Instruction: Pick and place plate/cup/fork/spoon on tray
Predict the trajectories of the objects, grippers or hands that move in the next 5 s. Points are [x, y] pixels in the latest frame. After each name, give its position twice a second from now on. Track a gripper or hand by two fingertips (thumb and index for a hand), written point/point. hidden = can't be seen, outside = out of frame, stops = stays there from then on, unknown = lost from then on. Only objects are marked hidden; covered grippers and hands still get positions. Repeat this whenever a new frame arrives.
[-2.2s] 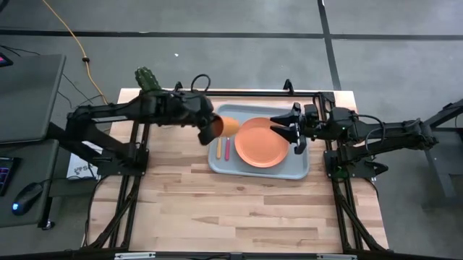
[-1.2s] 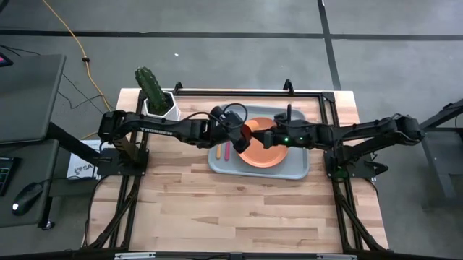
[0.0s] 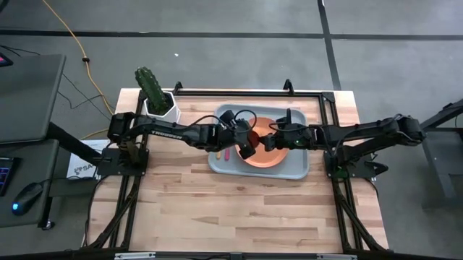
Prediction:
orange cup: [256, 136] [248, 125] [252, 126] [254, 126] [255, 126] [256, 130] [257, 131] [257, 130] [257, 129] [258, 130] [287, 123]
robot's left gripper: [251, 130]/[251, 130] [242, 118]/[242, 118] [249, 120]/[249, 120] [250, 123]/[250, 123] [249, 122]/[250, 123] [250, 123]/[250, 124] [250, 123]/[250, 124] [250, 123]/[251, 124] [251, 123]/[252, 124] [251, 123]/[254, 126] [247, 117]/[250, 124]
robot's right gripper: [258, 139]/[261, 139] [265, 125]/[267, 123] [252, 131]/[252, 131] [257, 134]/[257, 134] [255, 131]/[255, 131] [258, 126]/[260, 124] [265, 120]/[271, 116] [258, 133]/[264, 129] [262, 130]/[265, 128] [265, 128]/[265, 128] [295, 117]/[295, 117]

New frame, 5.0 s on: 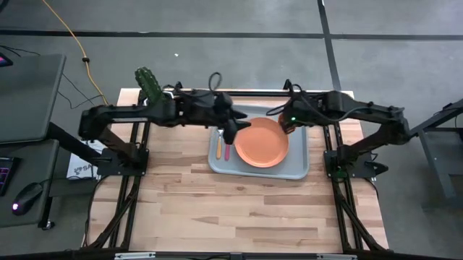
orange cup: [287, 123] [300, 126] [298, 113] [296, 115] [296, 116] [294, 118] [292, 118] [292, 117] [293, 121] stops
robot's left gripper: [247, 117]/[250, 124] [225, 112]/[225, 120] [215, 113]/[214, 120] stops
robot's right gripper: [295, 117]/[295, 117] [318, 121]/[318, 121] [306, 112]/[306, 112] [306, 111]/[306, 111] [305, 114]/[305, 114] [304, 116]/[304, 116] [303, 118]/[303, 118] [302, 113]/[302, 113] [304, 119]/[304, 119] stops

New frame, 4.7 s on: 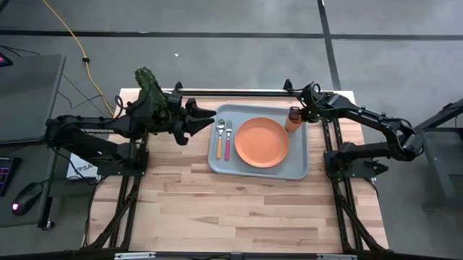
robot's left gripper: [216, 113]/[214, 119] [216, 113]/[214, 119] [216, 113]/[214, 119] [216, 113]/[214, 119] [216, 113]/[214, 120] [212, 118]/[209, 126] [212, 119]/[210, 127] [209, 125]/[209, 125] [207, 134]/[207, 134] [192, 135]/[192, 135] [187, 141]/[187, 141]
robot's right gripper: [303, 118]/[303, 118] [302, 118]/[304, 118] [300, 118]/[307, 119] [303, 111]/[311, 112] [288, 95]/[289, 93] [283, 123]/[280, 115] [286, 123]/[283, 117] [281, 124]/[281, 123] [281, 125]/[281, 125] [280, 128]/[280, 128] [280, 131]/[280, 131]

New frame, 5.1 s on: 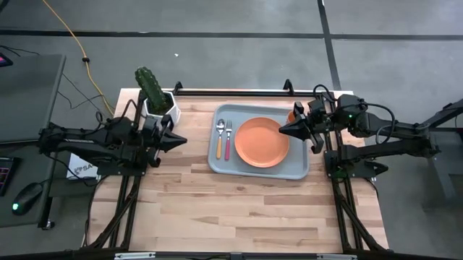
robot's left gripper: [186, 141]/[186, 141] [181, 149]/[181, 149] [173, 149]/[173, 149] [173, 152]/[173, 152] [180, 156]/[180, 156] stops
robot's right gripper: [280, 131]/[280, 131] [280, 130]/[280, 130] [279, 128]/[279, 128] [279, 127]/[279, 127] [279, 128]/[279, 128] [283, 132]/[283, 132] [300, 135]/[300, 135] [300, 143]/[300, 143] [298, 148]/[298, 148] [290, 150]/[290, 150] [289, 147]/[289, 147]

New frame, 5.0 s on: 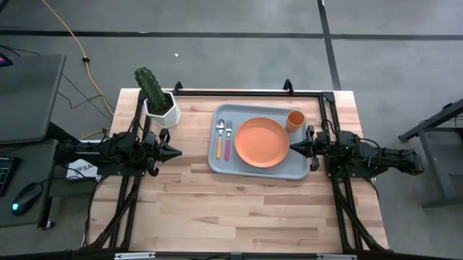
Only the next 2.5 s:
human hand: outside outside [2, 238]/[13, 228] [10, 200]/[31, 185] [17, 194]/[31, 184] [17, 194]/[32, 184]

